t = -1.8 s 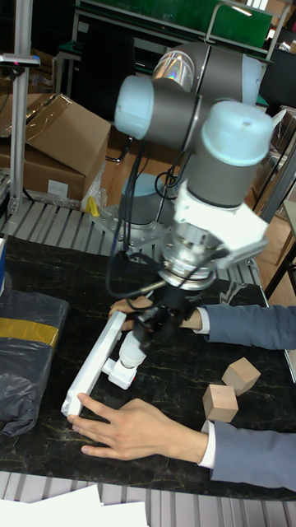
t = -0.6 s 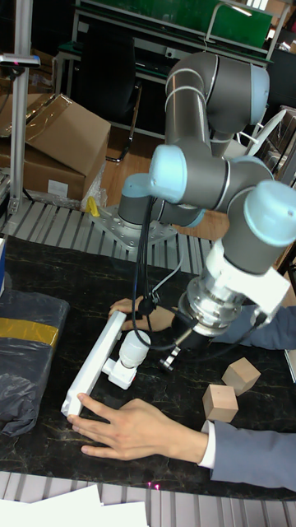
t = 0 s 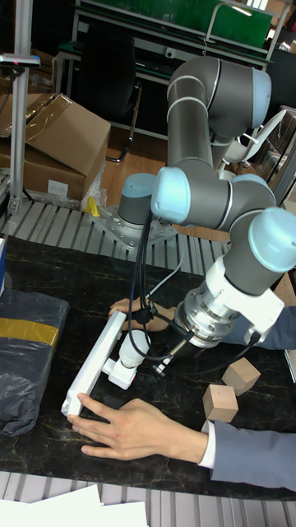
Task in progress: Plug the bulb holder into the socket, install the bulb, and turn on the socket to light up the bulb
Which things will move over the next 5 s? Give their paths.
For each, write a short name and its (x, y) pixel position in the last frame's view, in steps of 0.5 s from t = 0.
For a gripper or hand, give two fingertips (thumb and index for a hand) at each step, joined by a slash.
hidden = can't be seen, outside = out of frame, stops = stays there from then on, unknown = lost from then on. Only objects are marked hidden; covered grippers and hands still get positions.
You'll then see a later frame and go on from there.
white light bulb: (135, 349) (135, 349) (135, 349) (133, 347) (132, 345) (131, 344) (130, 344) (130, 344) (132, 345) stops
black two-finger gripper: (146, 376)/(148, 373) (141, 376)/(142, 373) (136, 376)/(137, 374) (136, 376)/(136, 373) (136, 375)/(136, 372) (135, 374)/(136, 371) (135, 373)/(136, 370) (136, 373)/(137, 370) (139, 370)/(140, 368) (145, 361)/(146, 358) (154, 346)/(155, 343)

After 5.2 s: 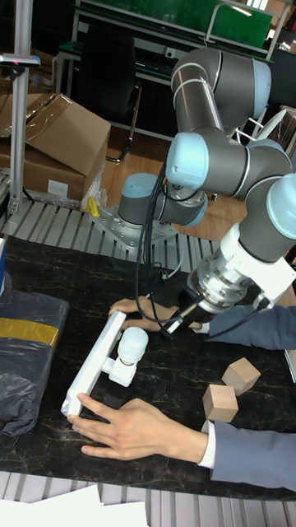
black two-finger gripper: (158, 340)/(159, 338) (161, 336)/(162, 333) (157, 337)/(158, 334) (150, 339)/(151, 337) (146, 340)/(147, 337) (140, 340)/(141, 337) (137, 340)/(138, 337) (140, 343)/(141, 340) (149, 348)/(150, 345) (153, 350)/(154, 347) (148, 346)/(149, 343)
human hand on the left: (116, 414)/(78, 395) (116, 414)/(78, 395) (116, 414)/(78, 395) (116, 414)/(78, 395) (116, 413)/(78, 396) (116, 413)/(77, 397) (119, 410)/(78, 394) (121, 406)/(79, 392) stops
human hand on the right: (123, 326)/(109, 315) (125, 319)/(108, 314) (126, 316)/(108, 313) (125, 315)/(108, 313) (125, 315)/(108, 312) (125, 315)/(108, 311) (125, 315)/(108, 310) (126, 315)/(111, 310) (126, 314)/(118, 311) (127, 314)/(122, 311) (127, 314)/(122, 311)

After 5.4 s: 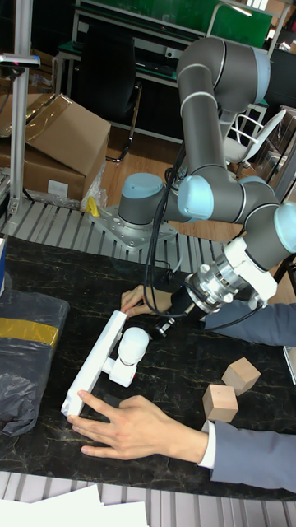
black two-finger gripper: (143, 342)/(144, 339) (138, 341)/(139, 338) (131, 340)/(131, 337) (127, 339)/(127, 336) (126, 339)/(127, 336) (126, 339)/(127, 336) (126, 338)/(126, 336) (125, 338)/(125, 335) (123, 337)/(124, 334) (121, 336)/(122, 333) (119, 334)/(120, 332)

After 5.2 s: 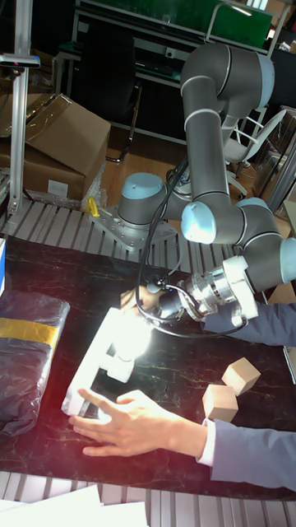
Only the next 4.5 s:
white power strip: (92, 362) (87, 359) (83, 356) stops
white bulb holder with red switch: (119, 367) (113, 366) (108, 365) stops
white light bulb: (131, 340) (126, 339) (122, 338) stops
black two-finger gripper: (118, 334)/(119, 331) (117, 333)/(118, 330) (119, 332)/(120, 329) (134, 332)/(135, 330) (150, 331)/(151, 329) (170, 323)/(172, 322) (169, 311)/(172, 310) (166, 299)/(169, 299) (162, 292)/(166, 292) (165, 286)/(168, 286)
human hand on the left: (117, 401)/(79, 391) (118, 399)/(79, 398) (119, 398)/(80, 403) (119, 399)/(81, 403) (125, 406)/(90, 408) (148, 433)/(127, 433) outside outside outside outside
human hand on the right: (126, 314)/(121, 310) (125, 314)/(121, 309) (124, 313)/(120, 308) (124, 312)/(120, 308) (123, 311)/(119, 308) (121, 310)/(117, 307) (214, 329)/(201, 321) (284, 345)/(264, 331) (284, 347)/(264, 331) (284, 347)/(264, 331)

